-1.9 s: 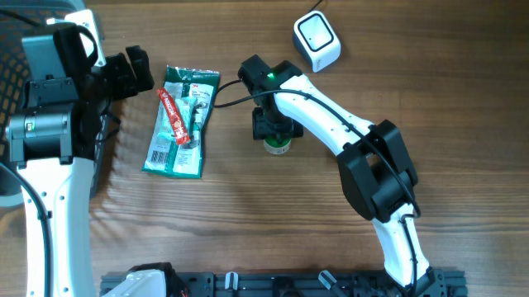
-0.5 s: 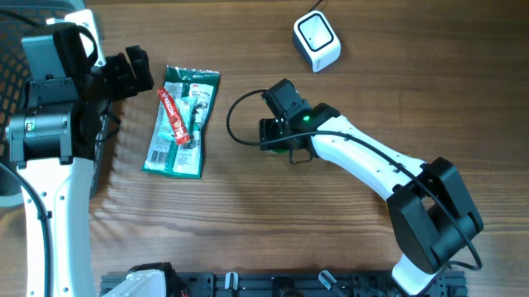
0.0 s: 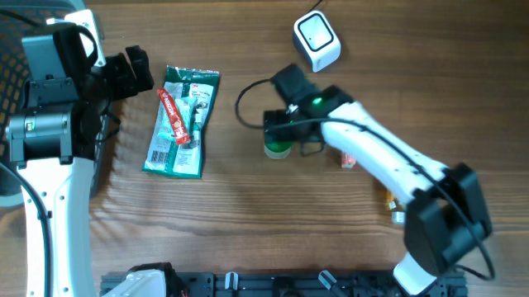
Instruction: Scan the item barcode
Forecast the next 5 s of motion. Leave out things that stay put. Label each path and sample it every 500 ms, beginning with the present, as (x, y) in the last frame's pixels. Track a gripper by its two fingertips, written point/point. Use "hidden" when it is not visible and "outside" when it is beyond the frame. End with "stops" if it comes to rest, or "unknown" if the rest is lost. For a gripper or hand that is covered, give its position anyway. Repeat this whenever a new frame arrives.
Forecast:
pink tissue pack: (350, 150) (350, 150) (350, 150) (350, 150) (350, 150) (347, 151) (335, 151) (330, 151) stops
robot's right gripper: (272, 130)/(310, 130) (350, 147)/(353, 148) (361, 152)/(361, 152) (360, 151)/(361, 151) (359, 153)/(360, 153) (359, 152)/(359, 152) (350, 149)/(351, 149) (331, 143)/(349, 147) (333, 150)/(344, 153) (333, 152)/(337, 153) (335, 147)/(336, 148)

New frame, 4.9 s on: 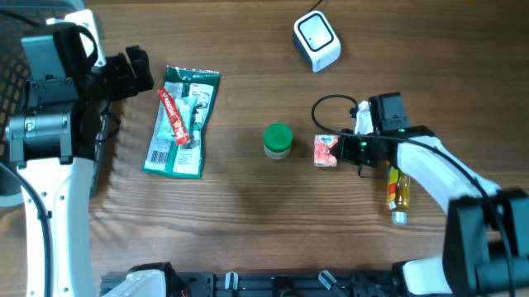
pink tissue pack: (326, 151) (338, 139) (340, 139) hidden hidden hidden hidden (364, 122) (364, 162) (367, 162) (372, 162)
robot's right gripper: (333, 151)/(333, 151) (346, 140)/(346, 141) (347, 140)/(348, 140) (387, 89)/(388, 90) outside (332, 16)/(332, 16) (333, 25)/(334, 24) (368, 119)/(368, 119) (353, 144)/(372, 147) (339, 162)/(346, 163) (314, 141)/(333, 144)

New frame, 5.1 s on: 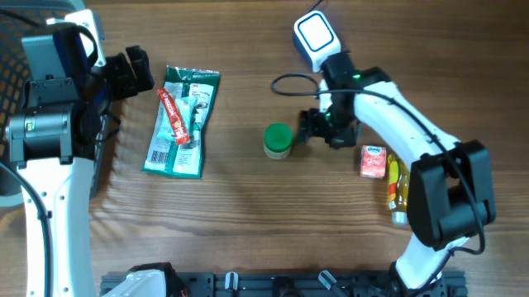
small jar with green lid: (278, 141) (269, 140) (265, 140) (265, 140) (265, 140) (265, 140) (265, 140) hidden hidden (278, 141) (283, 143)
robot's right gripper: (294, 140)/(328, 144) (281, 144)/(316, 148) (281, 143)/(316, 149) (298, 120)/(334, 128) (254, 119)/(294, 118) (245, 145)/(275, 120) (252, 151)/(277, 124) (257, 149)/(277, 133) (251, 148)/(289, 150) (262, 132)/(299, 132) (268, 139)/(299, 134)

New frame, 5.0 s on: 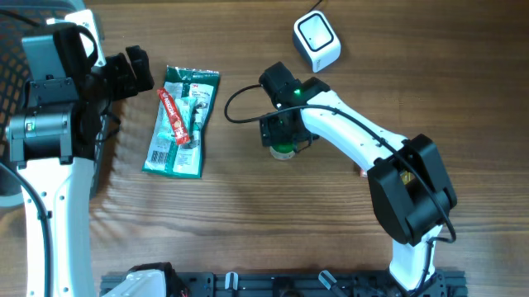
small jar with green lid: (283, 143) (285, 144) (290, 149) (290, 149) (293, 149) (298, 149) (303, 149) (313, 148) (323, 122) (326, 84) hidden
robot's right gripper: (268, 139)/(299, 134) (269, 141)/(298, 134) (275, 150)/(308, 146) (275, 150)/(309, 144) (281, 154)/(309, 149) (286, 151)/(313, 147) (291, 151)/(318, 146) (289, 152)/(317, 148) (316, 119)/(345, 120) (300, 43)/(327, 43) (303, 6)/(327, 8)

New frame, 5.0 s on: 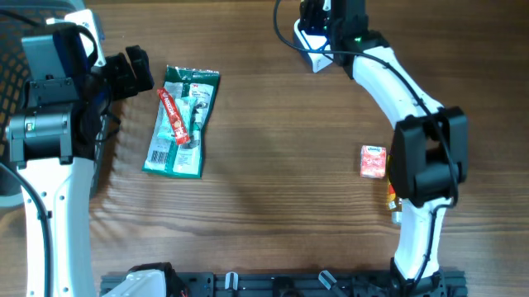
small jar with green lid: hidden (317, 10) hidden (369, 125) (371, 128) (373, 132) stops
robot's left gripper: (94, 71)/(143, 58) (94, 71)/(143, 58) (94, 71)/(144, 58) (94, 71)/(144, 58) (94, 71)/(144, 58) (94, 71)/(144, 58) (94, 71)/(144, 58) (94, 71)/(144, 58) (94, 71)/(144, 58) (102, 66)/(146, 55) (142, 96)/(176, 90)
robot's right gripper: (303, 6)/(327, 8) (306, 3)/(329, 4) (324, 13)/(351, 12) (351, 115)/(377, 118) (356, 131)/(383, 135) (358, 97)/(400, 103) (248, 94)/(285, 98) (219, 124)/(258, 124) (221, 123)/(259, 123) (222, 125)/(261, 124) (226, 121)/(265, 120)

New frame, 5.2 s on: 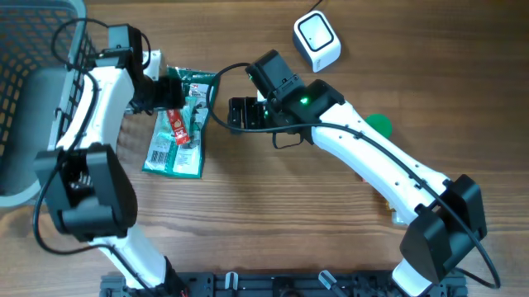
large green and white pouch: (182, 122) (184, 123) (194, 128) (211, 142) (220, 150) stops
red Nescafe stick sachet: (174, 116) (177, 118) (187, 123) (206, 137) (215, 145) (216, 145) stops
small pale teal packet: (179, 119) (181, 120) (191, 125) (209, 140) (217, 147) stops
robot's left gripper: (152, 107)/(185, 104) (172, 118)/(204, 119) (183, 126)/(213, 129) (201, 142)/(232, 144) (212, 151)/(248, 154) (188, 129)/(226, 126) (150, 125)/(186, 114) stops
robot's right gripper: (230, 119)/(269, 118) (231, 119)/(270, 118) (231, 119)/(271, 118) (250, 112)/(289, 115) (268, 109)/(307, 115) (268, 109)/(307, 115) (264, 99)/(302, 106) (243, 119)/(265, 120) (225, 157)/(240, 154) (218, 162)/(232, 158) (226, 164)/(229, 163)

